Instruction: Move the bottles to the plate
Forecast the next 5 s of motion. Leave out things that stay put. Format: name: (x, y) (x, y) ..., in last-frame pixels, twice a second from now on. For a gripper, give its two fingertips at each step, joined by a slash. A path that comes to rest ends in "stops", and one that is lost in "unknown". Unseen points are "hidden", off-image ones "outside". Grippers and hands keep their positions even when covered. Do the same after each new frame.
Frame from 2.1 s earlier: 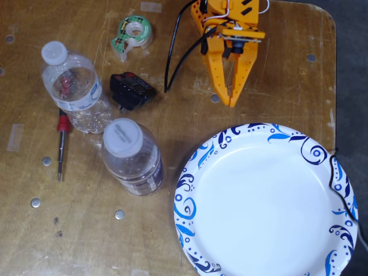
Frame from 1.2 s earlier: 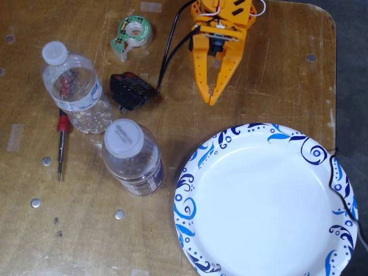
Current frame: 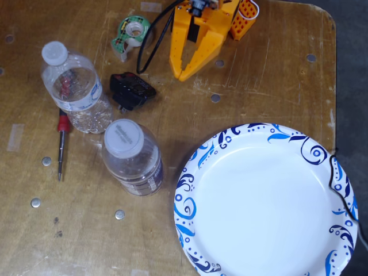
gripper: (178, 78)/(178, 78) (155, 46)/(154, 46) (176, 60)/(145, 57) (160, 117)/(118, 108) (147, 143)/(106, 133) (140, 159)/(100, 148) (136, 168)/(95, 155) (134, 171)/(94, 159) (128, 172)/(92, 160) (126, 172)/(97, 163) (119, 167)/(96, 160)

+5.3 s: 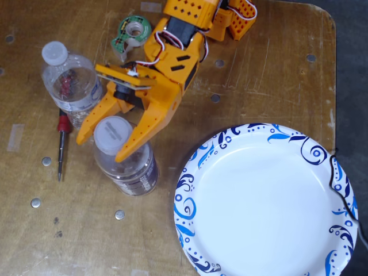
purple-label vitaminwater bottle: (127, 158) (120, 152) (141, 143) (208, 159) (275, 175) (305, 183) (312, 186) (319, 190) (315, 186) (311, 184) (308, 183)
gripper: (110, 162)/(90, 155) (101, 151)/(83, 144) (130, 140)/(108, 135) (237, 137)/(207, 140) (350, 168)/(318, 178) outside/(343, 196) outside/(352, 206) outside/(353, 206) outside/(336, 212) outside/(327, 194) (358, 171)/(310, 191)

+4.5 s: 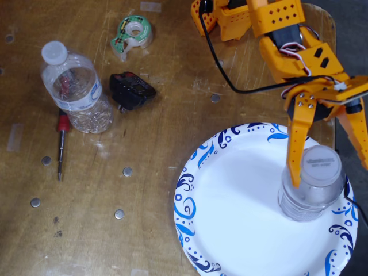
purple-label vitaminwater bottle: (311, 184) (308, 183) (253, 183) (246, 211) (246, 208) (246, 198) (247, 185) (246, 191) (246, 200) (246, 198) (246, 191)
clear white-label water bottle: (78, 90) (78, 90) (78, 90) (78, 90) (78, 90) (78, 90) (78, 90) (79, 92) (79, 90) (81, 91) (85, 96)
gripper: outside/(327, 194) (358, 171)/(310, 191) (327, 148)/(276, 167) (199, 118)/(149, 123) (93, 32)/(57, 22) (68, 50)/(44, 33) (58, 75)/(38, 57) (51, 80)/(33, 64) (43, 71)/(35, 64) (38, 65)/(33, 60) (32, 58)/(27, 54)

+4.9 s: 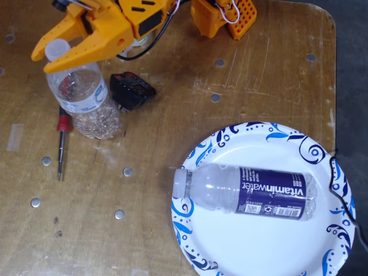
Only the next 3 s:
purple-label vitaminwater bottle: (246, 191) (246, 192) (246, 191) (246, 191) (252, 172) (252, 169) (252, 168)
clear white-label water bottle: (83, 93) (96, 112) (153, 162) (210, 212) (256, 228) (250, 230) (248, 228)
gripper: (36, 63)/(31, 59) (62, 75)/(54, 72) (157, 128)/(144, 128) (219, 209)/(205, 210) (287, 243)/(273, 245) (279, 245)/(266, 246) (272, 241)/(259, 243)

